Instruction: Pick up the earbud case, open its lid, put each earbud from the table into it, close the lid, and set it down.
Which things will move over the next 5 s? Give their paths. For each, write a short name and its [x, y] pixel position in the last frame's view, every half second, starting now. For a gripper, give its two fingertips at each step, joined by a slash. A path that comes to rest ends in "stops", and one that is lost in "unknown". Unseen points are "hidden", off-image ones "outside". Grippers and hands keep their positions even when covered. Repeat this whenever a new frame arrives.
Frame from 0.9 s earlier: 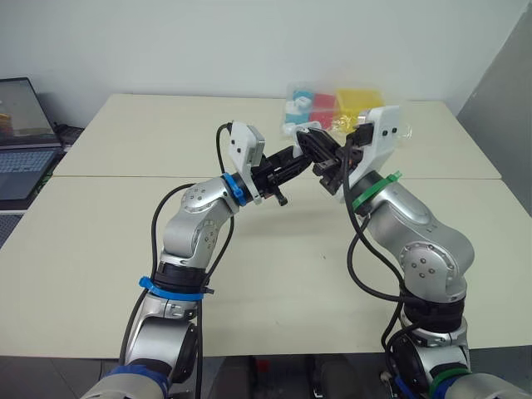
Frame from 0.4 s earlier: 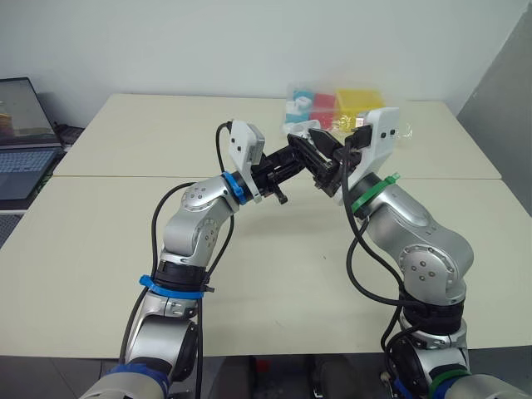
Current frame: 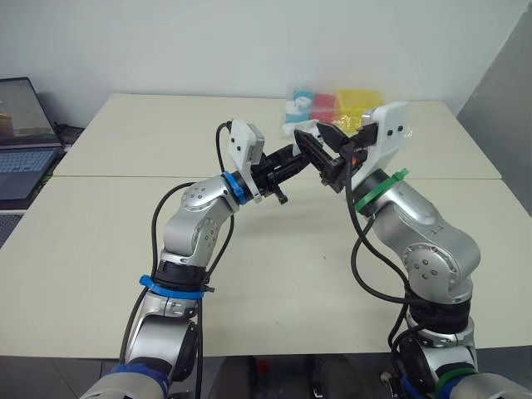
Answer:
white earbud case: [305, 136] [308, 138] [323, 154] [338, 170] [338, 173] [340, 177] [337, 175] [333, 169] [295, 204] [285, 225] [284, 238]
white earbud: hidden [304, 140] [318, 155] [332, 170] [332, 172] hidden hidden hidden hidden hidden hidden
left gripper: [315, 153]/[306, 144] [318, 154]/[308, 145] [330, 171]/[322, 159] [343, 188]/[336, 173] [342, 189]/[336, 174] [344, 188]/[338, 174] [341, 185]/[335, 172] [338, 179]/[330, 167] [300, 212]/[295, 202] [289, 229]/[285, 222] [286, 240]/[282, 235]
right gripper: [294, 130]/[317, 123] [307, 126]/[327, 114] [322, 138]/[334, 130] [337, 150]/[341, 146] [336, 149]/[339, 145] [338, 151]/[341, 147] [339, 150]/[342, 146] [348, 166]/[362, 137] [351, 220]/[361, 177] [353, 241]/[361, 197] [355, 252]/[361, 210]

